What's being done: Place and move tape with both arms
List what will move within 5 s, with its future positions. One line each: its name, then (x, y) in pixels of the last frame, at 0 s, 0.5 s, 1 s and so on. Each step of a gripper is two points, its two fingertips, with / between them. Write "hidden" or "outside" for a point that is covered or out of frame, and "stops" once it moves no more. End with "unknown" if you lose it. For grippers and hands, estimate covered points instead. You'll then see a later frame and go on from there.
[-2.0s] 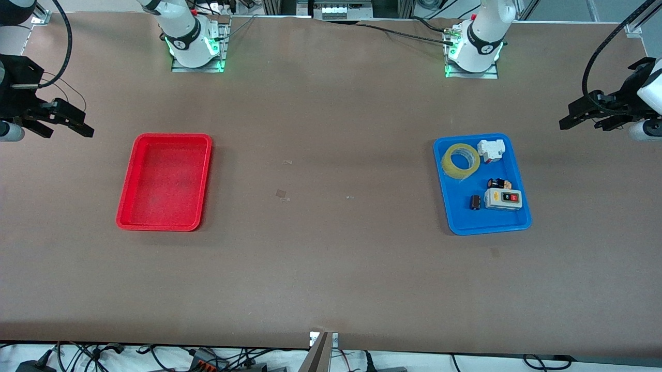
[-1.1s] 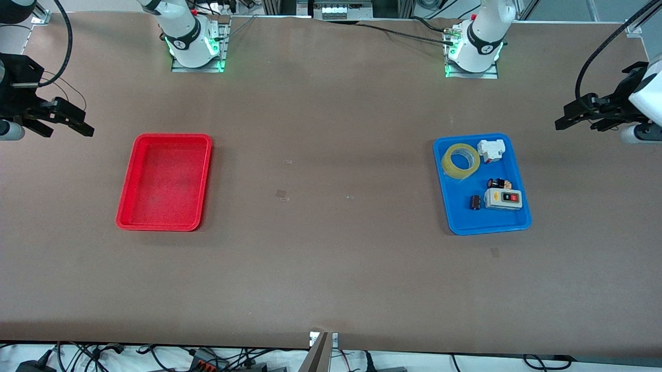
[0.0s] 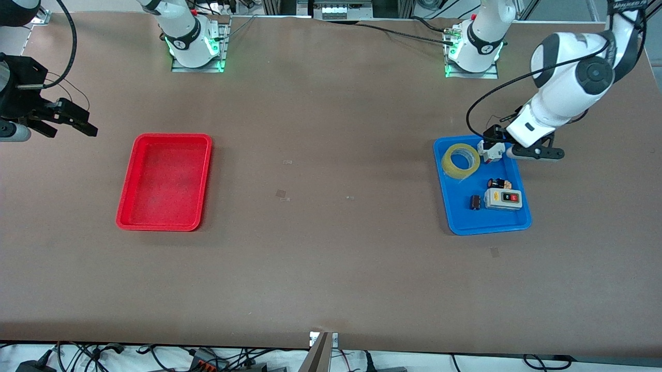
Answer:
yellow tape roll: (460, 161) (460, 161) (460, 161) (461, 157) (428, 161) (360, 168) (312, 170) stops
robot's left gripper: (488, 146)/(518, 148) (472, 154)/(499, 156) (467, 157)/(487, 158) (474, 157)/(480, 157) (469, 160)/(476, 160) (372, 165)/(379, 164) (319, 166)/(328, 164) (337, 177)/(364, 167) (423, 174)/(455, 165) (507, 148)/(543, 146) (556, 129)/(597, 132)
robot's right gripper: (49, 133)/(90, 133) (50, 133)/(90, 133) (50, 133)/(90, 133) (51, 133)/(91, 133) (51, 133)/(91, 133) (49, 134)/(89, 133) (54, 135)/(93, 135) (66, 141)/(103, 140) (151, 172)/(184, 164) (237, 189)/(267, 183) (279, 180)/(307, 179)

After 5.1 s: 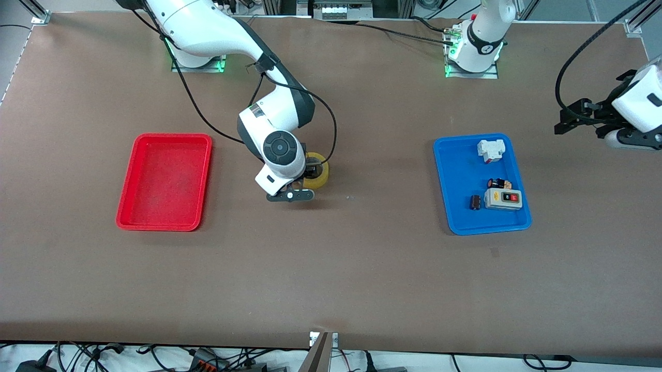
yellow tape roll: (311, 169) (311, 169) (311, 169) (309, 174) (273, 187) (173, 192) (167, 185) (167, 181) stops
robot's left gripper: (561, 129)/(604, 132) (576, 128)/(621, 131) (569, 124)/(612, 128) (575, 122)/(619, 127) (574, 118)/(617, 123) (571, 115)/(614, 119) stops
robot's right gripper: (279, 178)/(307, 177) (278, 172)/(305, 172) (283, 171)/(307, 170) (293, 172)/(299, 172) (259, 186)/(265, 186) (146, 192)/(152, 192) (148, 184)/(153, 184) (142, 177)/(154, 177) (92, 172)/(125, 172) (40, 161)/(82, 161) (36, 172)/(78, 172)

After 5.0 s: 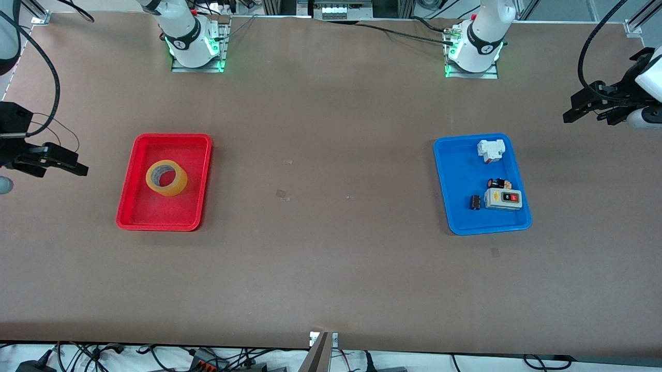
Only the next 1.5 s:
robot's right gripper: (38, 172)/(79, 172) (43, 159)/(84, 159) (45, 145)/(86, 145) (43, 136)/(84, 136)

